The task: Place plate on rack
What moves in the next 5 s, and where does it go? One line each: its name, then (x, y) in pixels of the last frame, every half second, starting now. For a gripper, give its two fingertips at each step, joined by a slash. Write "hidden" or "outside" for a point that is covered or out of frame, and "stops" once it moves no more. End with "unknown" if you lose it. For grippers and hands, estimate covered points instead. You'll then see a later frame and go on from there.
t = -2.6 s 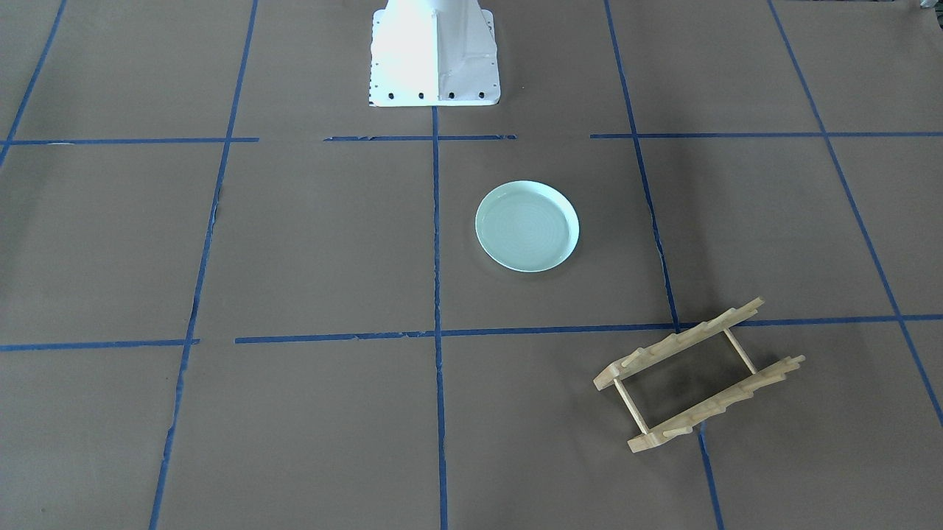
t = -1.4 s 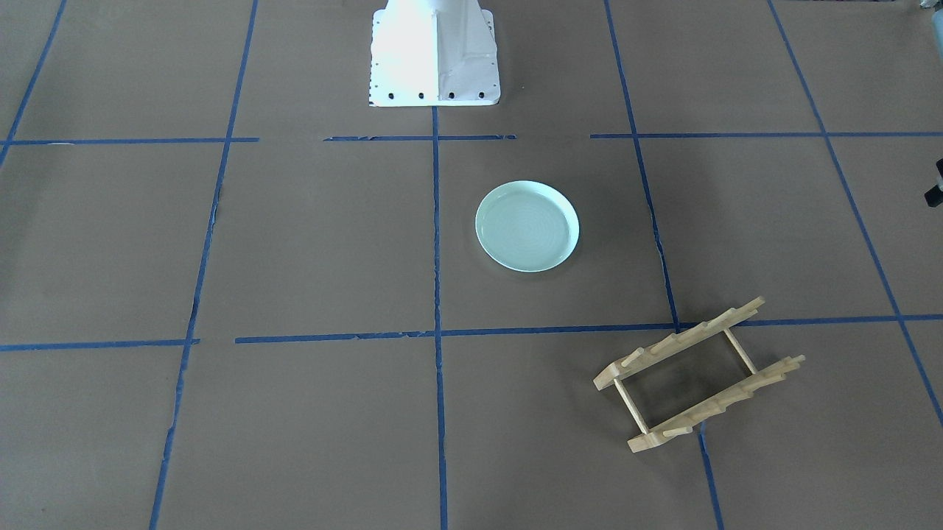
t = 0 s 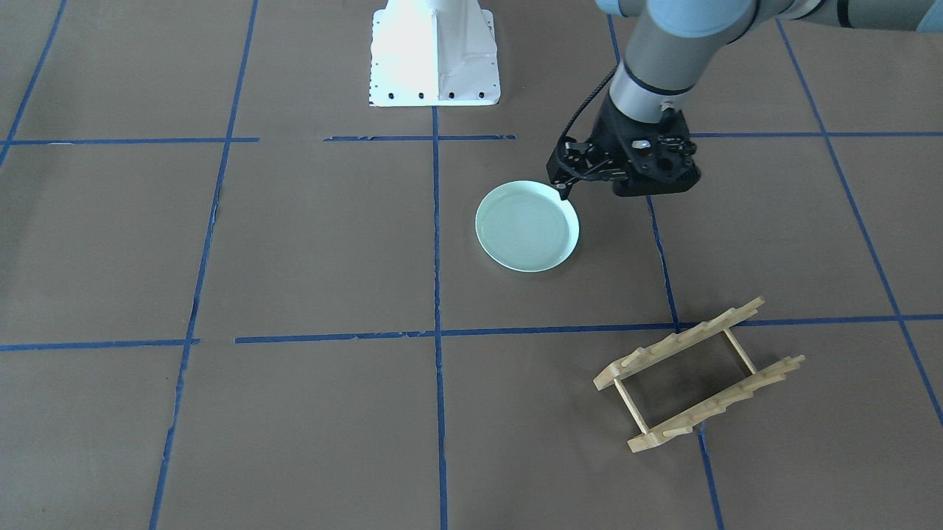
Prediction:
pale green plate: (528, 227) (528, 227) (528, 227) (528, 227) (528, 227) (528, 225) (528, 222) (528, 219) (526, 216) (569, 210) (642, 201)
robot's left gripper: (628, 191)/(567, 195) (554, 193)/(500, 205) (518, 213)/(469, 226) (504, 216)/(461, 226) (499, 221)/(462, 228) (495, 226)/(464, 232) (492, 229)/(465, 233) (481, 231)/(475, 232) (482, 220)/(480, 221) (509, 187)/(508, 188) (573, 185)/(571, 186)

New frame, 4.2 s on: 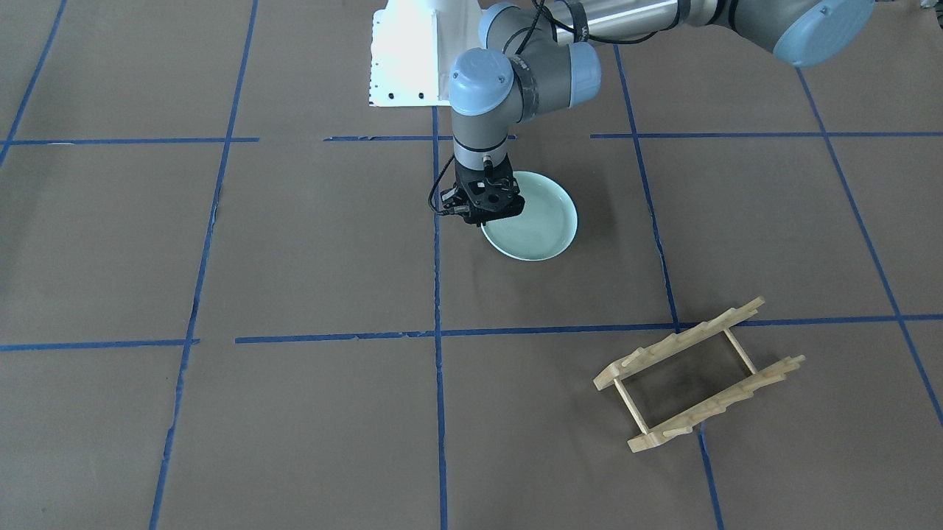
pale green plate: (526, 215) (598, 206) (671, 198) (728, 197) (748, 217) (768, 237) (770, 258) (758, 278) (747, 298) (737, 326) (730, 347)
robot's left gripper: (490, 206)/(488, 206) (528, 185)/(526, 185) (601, 180)/(599, 181) (696, 167)/(694, 167) (758, 184)/(757, 184) (766, 213)/(766, 212) (795, 219)/(795, 218) (796, 228)/(796, 227) (774, 257)/(775, 256) (757, 290)/(757, 289) (755, 321)/(755, 320)

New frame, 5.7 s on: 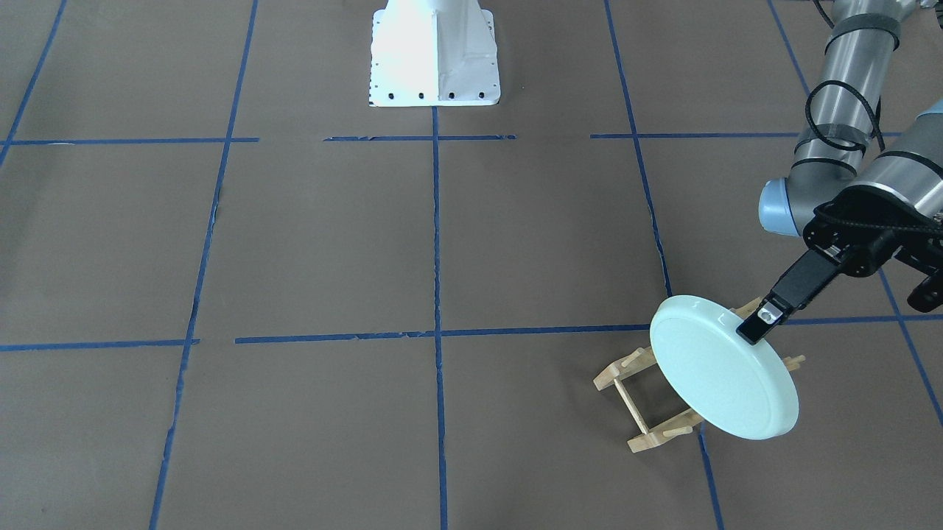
pale green plate: (723, 367) (713, 368) (702, 369) (698, 373) (700, 378) (681, 382) stops
robot's left gripper: (743, 340)/(744, 339) (731, 346)/(731, 346) (710, 347)/(710, 346) (709, 352)/(709, 352) (713, 356)/(713, 355) (720, 362)/(725, 352) (725, 360)/(731, 343) (759, 356)/(742, 330) (879, 327)/(835, 298) outside/(907, 249) outside

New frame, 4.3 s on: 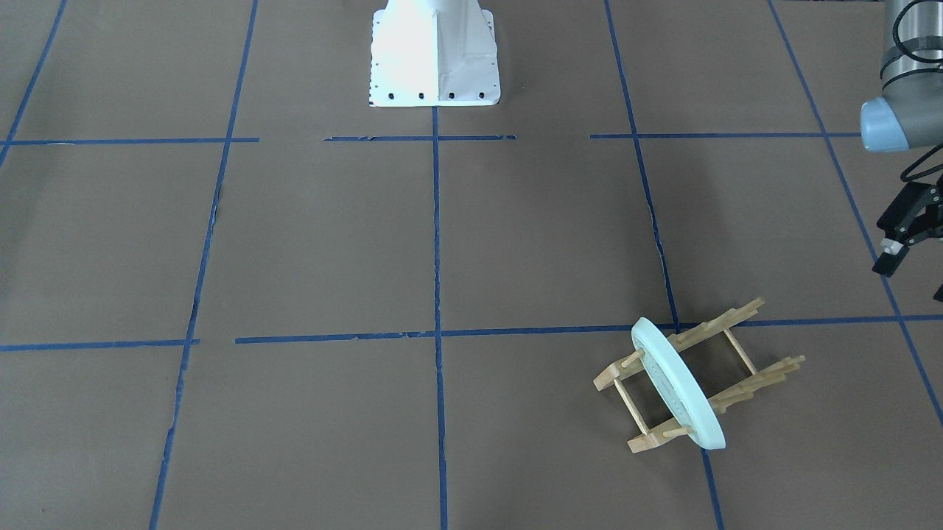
robot's left gripper: outside/(895, 266) outside/(934, 232) outside outside outside outside outside outside outside stops

